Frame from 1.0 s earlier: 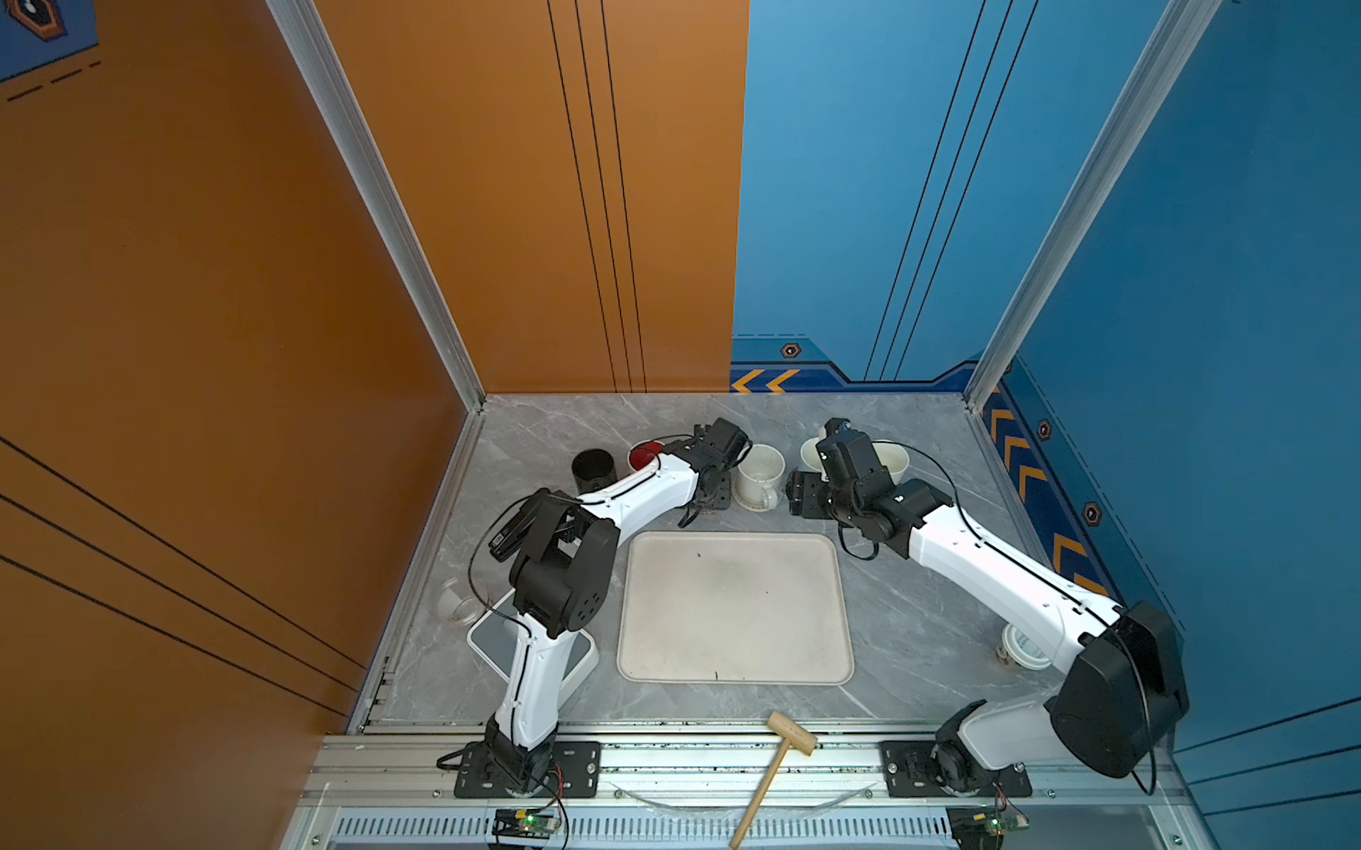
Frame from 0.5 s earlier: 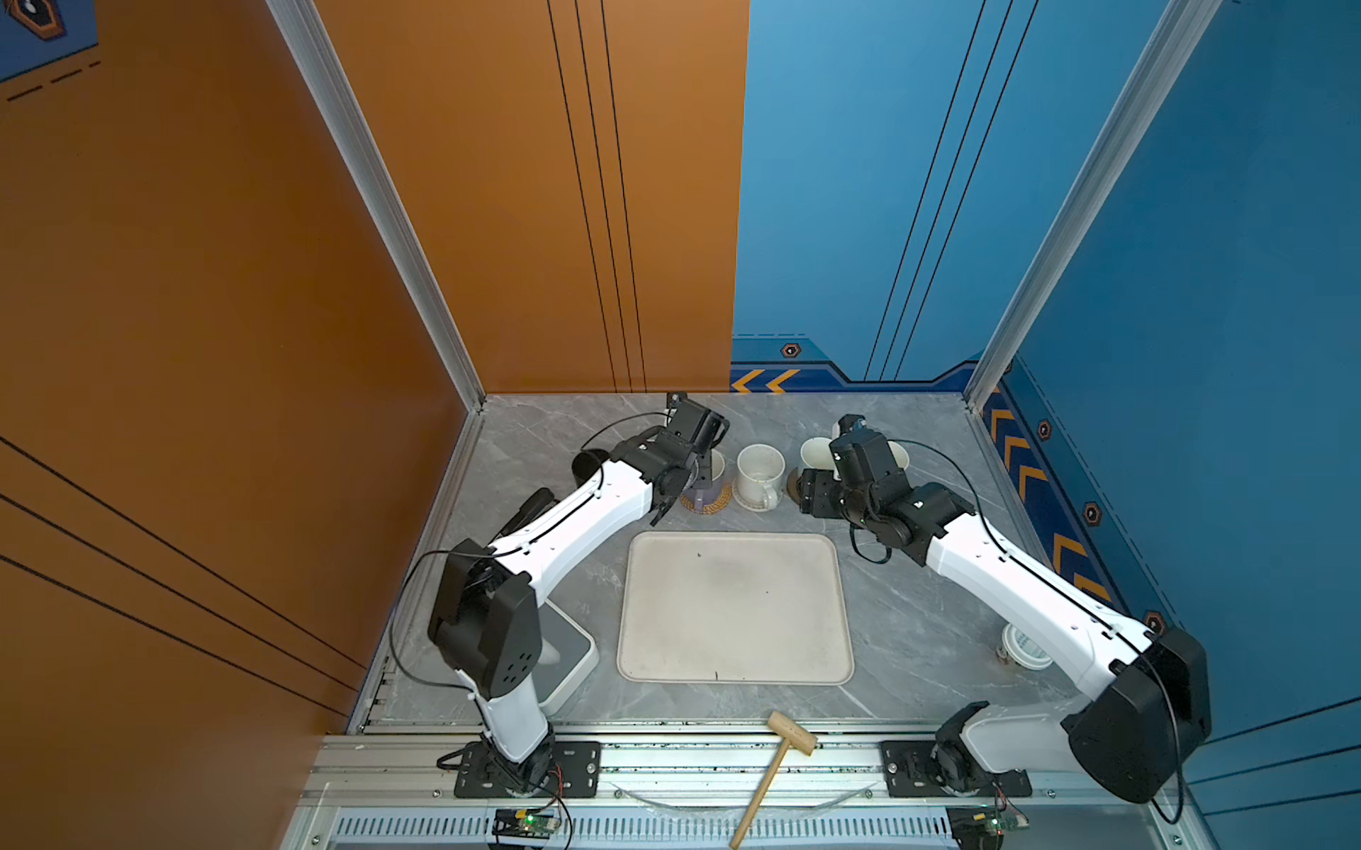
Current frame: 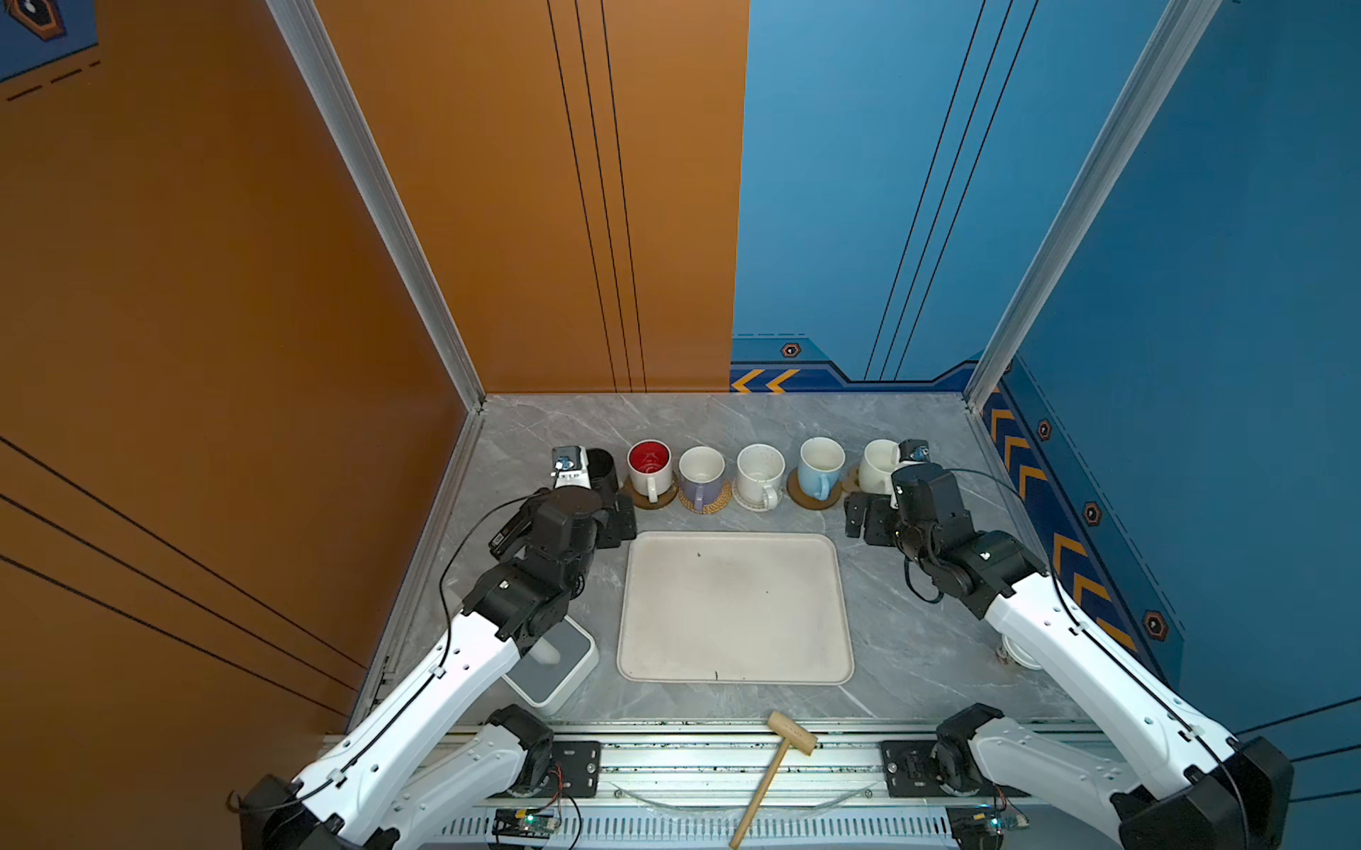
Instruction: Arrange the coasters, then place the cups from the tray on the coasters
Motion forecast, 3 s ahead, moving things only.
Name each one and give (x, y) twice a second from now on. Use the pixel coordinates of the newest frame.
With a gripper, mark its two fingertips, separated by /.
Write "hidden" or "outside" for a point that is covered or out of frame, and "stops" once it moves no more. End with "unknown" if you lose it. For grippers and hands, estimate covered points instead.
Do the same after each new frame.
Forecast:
robot's left gripper: (564, 495)/(623, 491) (514, 548)/(570, 535) (503, 538)/(557, 523) (508, 543)/(561, 531) (510, 532)/(562, 521) (514, 528)/(565, 518) (518, 514)/(569, 506)
robot's right gripper: (850, 502)/(909, 507) (895, 527)/(954, 538) (893, 527)/(949, 537) (887, 511)/(941, 519) stops

